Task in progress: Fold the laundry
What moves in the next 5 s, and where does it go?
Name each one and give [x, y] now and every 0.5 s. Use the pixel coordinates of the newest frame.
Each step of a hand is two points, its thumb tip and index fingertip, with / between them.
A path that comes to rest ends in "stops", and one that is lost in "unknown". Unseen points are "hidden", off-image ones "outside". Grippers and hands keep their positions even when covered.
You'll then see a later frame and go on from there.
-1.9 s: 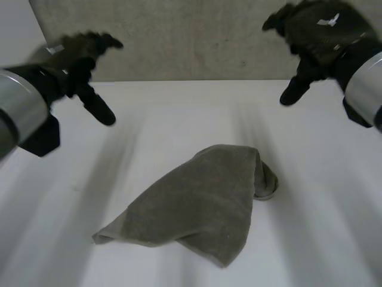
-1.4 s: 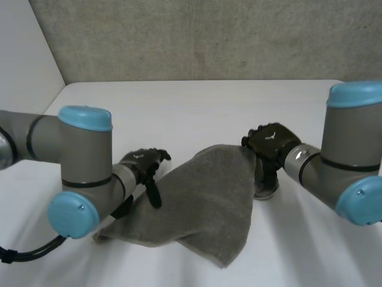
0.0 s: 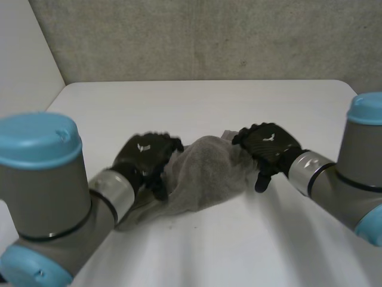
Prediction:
gray towel: [191, 177] [193, 148] [194, 120] [191, 121] [180, 167] [180, 167] [180, 167] [177, 166] [170, 116] [205, 145] [200, 150]
left hand: [163, 199]/[181, 151] [167, 148]/[181, 114] [170, 98]/[180, 77] [172, 106]/[180, 92] [171, 200]/[183, 187] [159, 158]/[181, 112] [150, 181]/[172, 149] [142, 157]/[151, 146] [127, 83]/[137, 63] [138, 102]/[145, 82] [132, 130]/[145, 97]
right hand: [259, 190]/[233, 143] [261, 141]/[243, 110] [264, 92]/[252, 77] [259, 96]/[250, 88] [243, 179]/[230, 166] [244, 182]/[227, 169] [247, 182]/[232, 166] [239, 179]/[224, 164] [272, 120]/[263, 112] [278, 119]/[267, 111] [266, 143]/[254, 132]

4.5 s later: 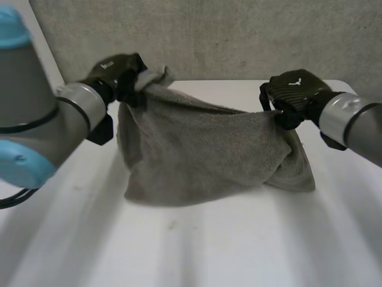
gray towel: [205, 145] [200, 150] [195, 155] [191, 159] [191, 159] [189, 163] stops
left hand: [138, 102]/[145, 82] [132, 130]/[145, 97] [126, 159]/[145, 112] [122, 199]/[147, 143] [115, 225]/[131, 200] [100, 221]/[110, 204] [98, 214]/[107, 199] [97, 211]/[107, 195] [94, 211]/[104, 192] [91, 211]/[101, 193] [90, 204]/[99, 189]
right hand: [278, 119]/[267, 111] [266, 143]/[254, 132] [255, 168]/[241, 154] [245, 187]/[231, 172] [244, 192]/[230, 174] [244, 194]/[229, 175] [244, 194]/[229, 175] [245, 194]/[230, 174] [246, 193]/[231, 173] [245, 193]/[230, 174] [248, 192]/[232, 170]

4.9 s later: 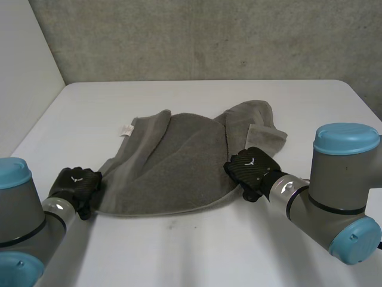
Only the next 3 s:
gray towel: [188, 163] [191, 156] [192, 152] [191, 152] [200, 160] [219, 178] [230, 189]
left hand: [90, 212]/[99, 196] [91, 175]/[99, 162] [86, 154]/[94, 142] [81, 152]/[89, 139] [82, 162]/[90, 150] [83, 173]/[90, 162] [83, 179]/[90, 169]
right hand: [245, 194]/[230, 175] [260, 183]/[243, 148] [270, 162]/[249, 126] [268, 144]/[249, 120] [273, 147]/[261, 135] [310, 165]/[297, 152] [331, 175]/[319, 162]

